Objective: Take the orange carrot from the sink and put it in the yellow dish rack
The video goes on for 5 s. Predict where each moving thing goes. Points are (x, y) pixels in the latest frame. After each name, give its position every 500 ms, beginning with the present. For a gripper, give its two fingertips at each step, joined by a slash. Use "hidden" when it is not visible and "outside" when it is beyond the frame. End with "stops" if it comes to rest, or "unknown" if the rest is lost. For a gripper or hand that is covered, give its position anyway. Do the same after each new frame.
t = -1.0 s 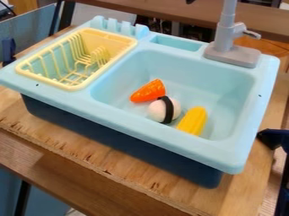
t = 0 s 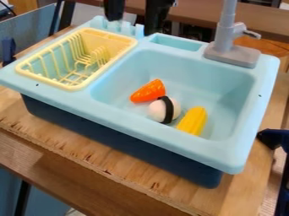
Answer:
orange toy carrot: (149, 92) (149, 92) (149, 92) (149, 92) (148, 92) (147, 91) (143, 83) (138, 37) (73, 20) (40, 44) (53, 55)
white toy sushi with black band: (164, 110) (164, 110) (164, 110) (166, 110) (169, 110) (171, 110) stops
black robot gripper: (114, 19)/(151, 34) (119, 48)/(150, 62) (125, 64)/(151, 78) (129, 72)/(153, 85) (132, 83)/(155, 96) (135, 91)/(157, 102) (135, 83)/(155, 94) (130, 38)/(153, 46) (67, 20)/(91, 26) (33, 44)/(58, 48) (44, 59)/(67, 61)

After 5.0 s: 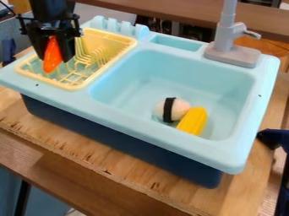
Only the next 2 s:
orange toy carrot: (53, 55) (67, 64) (72, 71) (76, 73) (79, 75)
black robot gripper: (44, 59)/(67, 61) (57, 70)/(80, 70) (61, 78)/(84, 78) (62, 63)/(90, 64) (63, 48)/(96, 49)

